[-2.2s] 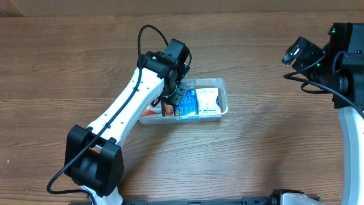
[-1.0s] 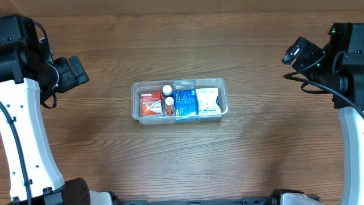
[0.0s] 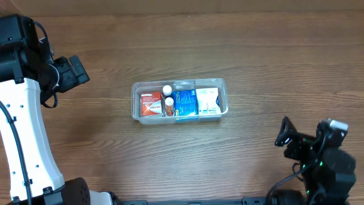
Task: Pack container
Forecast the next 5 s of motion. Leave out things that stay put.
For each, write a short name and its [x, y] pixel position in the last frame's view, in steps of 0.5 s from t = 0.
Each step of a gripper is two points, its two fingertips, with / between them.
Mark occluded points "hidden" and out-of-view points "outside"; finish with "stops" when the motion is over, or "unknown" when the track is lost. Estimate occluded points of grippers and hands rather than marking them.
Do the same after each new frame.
robot's left gripper: [54, 95]/[86, 77] [54, 95]/[86, 77] [54, 95]/[86, 77] [54, 95]/[86, 77] [52, 68]/[93, 65] [91, 129]/[123, 129] [98, 136]/[127, 135] stops
robot's right gripper: [285, 117]/[318, 126] [273, 132]/[301, 140] [267, 136]/[295, 144] stops

